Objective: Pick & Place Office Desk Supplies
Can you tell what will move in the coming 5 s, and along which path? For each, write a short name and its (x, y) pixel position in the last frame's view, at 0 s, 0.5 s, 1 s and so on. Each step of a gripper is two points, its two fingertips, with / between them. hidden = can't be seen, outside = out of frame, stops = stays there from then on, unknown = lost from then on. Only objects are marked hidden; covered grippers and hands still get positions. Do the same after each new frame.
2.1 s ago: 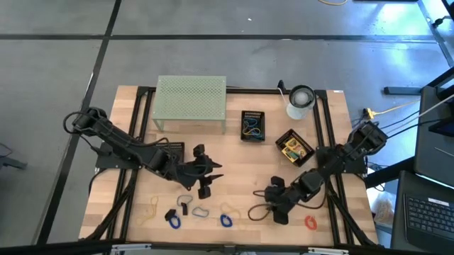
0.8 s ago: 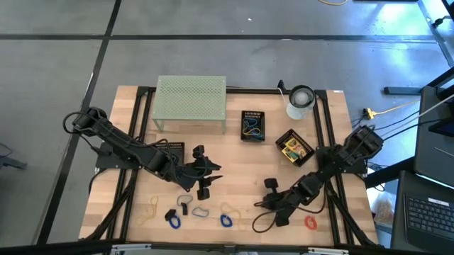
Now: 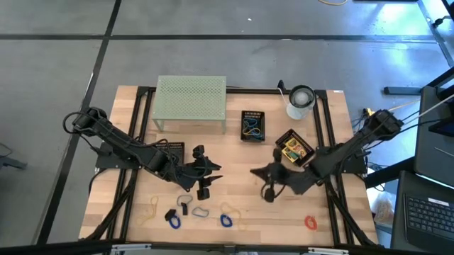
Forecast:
yellow rubber band: (250, 176) (246, 164) (245, 141) (247, 130) (247, 129) (248, 129) (249, 130) hidden (252, 130) stops
robot's left gripper: (221, 168)/(222, 175) (221, 163)/(223, 171) (222, 157)/(224, 165) (223, 148)/(225, 155) (216, 162)/(218, 169) (200, 179)/(201, 188) (190, 189)/(190, 199) (187, 195)/(186, 207) (183, 202)/(181, 213) (185, 201)/(183, 210) (184, 206)/(184, 207)
robot's right gripper: (251, 171)/(251, 171) (247, 156)/(247, 156) (244, 128)/(245, 128) (253, 118)/(253, 117) (249, 126)/(251, 124) (246, 130)/(252, 124) (249, 132)/(252, 122) (245, 147)/(248, 137) (245, 162)/(248, 151) (246, 169)/(248, 158) (245, 167)/(248, 156)

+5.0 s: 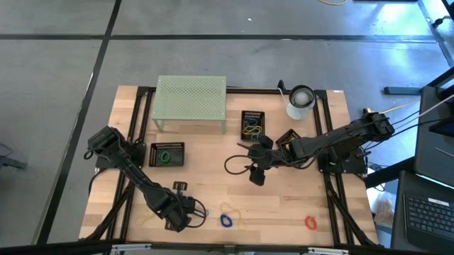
black binder clip: hidden hidden (222, 188) (221, 187) (220, 186) (222, 181) (231, 171) (235, 164) (234, 160) (233, 157) hidden
robot's left gripper: (184, 206)/(184, 207) (192, 204)/(192, 205) (217, 186)/(217, 186) (196, 203)/(196, 205) (200, 196)/(200, 197) (220, 170)/(220, 170) (227, 167)/(228, 167) (230, 163)/(230, 163) (228, 159)/(228, 160) (227, 154)/(228, 157) (226, 152)/(230, 161)
robot's right gripper: (245, 167)/(248, 156) (244, 168)/(248, 158) (245, 171)/(248, 160) (244, 171)/(247, 160) (239, 171)/(243, 160) (235, 185)/(234, 171) (229, 176)/(229, 159) (227, 169)/(228, 153) (228, 161)/(229, 153) (229, 156)/(230, 156) (247, 136)/(247, 136)

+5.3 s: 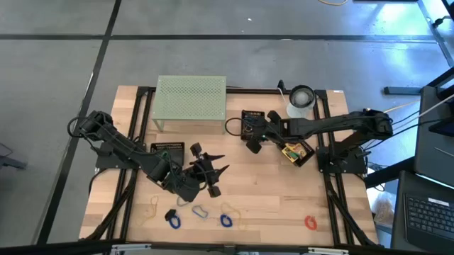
gray rubber band: (184, 200) hidden hidden hidden hidden hidden hidden (199, 193) (214, 175) (220, 168) (225, 161)
robot's left gripper: (225, 156)/(229, 165) (213, 169)/(215, 177) (191, 179)/(194, 187) (185, 186)/(187, 195) (183, 192)/(184, 200) (182, 188)/(182, 196) (183, 196)/(183, 196) (198, 189)/(198, 189) (212, 170)/(212, 170) (217, 164)/(217, 164) (225, 158)/(225, 158)
robot's right gripper: (252, 130)/(253, 130) (253, 130)/(254, 130) (251, 133)/(256, 127) (241, 141)/(248, 132) (240, 150)/(245, 142) (241, 152)/(245, 144) (241, 151)/(245, 144) (241, 151)/(244, 145) (236, 152)/(238, 144) (228, 167)/(227, 157) (229, 173)/(227, 163)

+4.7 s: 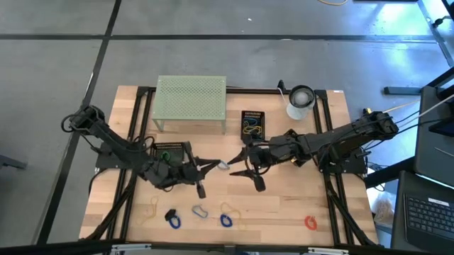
gray rubber band: (223, 165) (227, 158) (229, 158) (234, 151) (239, 144) hidden hidden hidden hidden hidden hidden
robot's left gripper: (221, 161)/(221, 161) (227, 153)/(227, 153) (228, 150)/(228, 150) (226, 146)/(228, 150) (215, 154)/(219, 162) (207, 174)/(210, 182) (184, 198)/(184, 206) (170, 211)/(170, 220) (169, 211)/(169, 219) (168, 215)/(168, 216) (185, 201)/(185, 201)
robot's right gripper: (230, 174)/(227, 164) (229, 173)/(227, 163) (228, 170)/(227, 166) (229, 163)/(229, 163) (243, 135)/(243, 135) (250, 126)/(251, 126) (250, 128)/(252, 127) (246, 133)/(253, 128) (246, 133)/(253, 127) (246, 133)/(253, 127) (247, 130)/(253, 124)

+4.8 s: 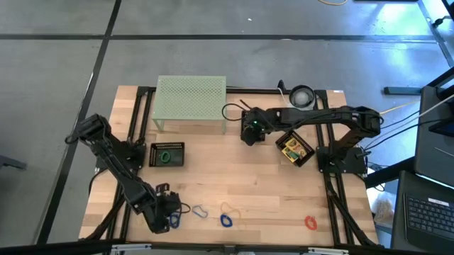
black binder clip: hidden (199, 173) (221, 166) (223, 182) (227, 179) (231, 176) (232, 175) (231, 174) (240, 157) hidden hidden
robot's left gripper: (174, 212)/(174, 212) (201, 176)/(201, 176) (224, 170)/(224, 171) (226, 186)/(226, 187) (233, 182)/(233, 182) (235, 178)/(235, 178) (235, 177)/(235, 177) (235, 177)/(235, 177) (233, 161)/(234, 170) (227, 165)/(229, 175) (219, 175)/(221, 185)
robot's right gripper: (247, 132)/(254, 125) (244, 138)/(249, 131) (236, 173)/(237, 163) (232, 188)/(230, 175) (231, 187)/(228, 173) (230, 182)/(228, 170) (229, 179)/(228, 171) (229, 175)/(229, 174) (236, 161)/(236, 161) (253, 134)/(253, 134) (255, 126)/(255, 126)

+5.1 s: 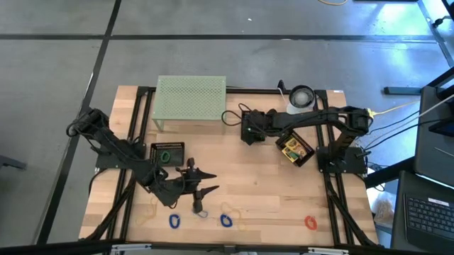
yellow rubber band: (149, 211) (149, 211) (149, 211) hidden hidden hidden hidden (210, 188) (214, 183) (227, 175) (233, 165)
robot's left gripper: (217, 177)/(219, 186) (191, 192)/(192, 200) (155, 202)/(157, 209) (147, 212)/(149, 220) (149, 210)/(149, 217) (153, 213)/(153, 213) (178, 202)/(178, 202) (206, 192)/(206, 192) (215, 186)/(215, 186) (227, 177)/(227, 178) (235, 163)/(235, 164)
robot's right gripper: (255, 126)/(256, 125) (251, 129)/(258, 123) (248, 123)/(255, 117) (246, 125)/(253, 118) (245, 127)/(251, 120) (244, 127)/(251, 120) (239, 133)/(244, 126) (228, 152)/(230, 142) (237, 174)/(235, 162) (237, 180)/(234, 165) (235, 176)/(233, 157)

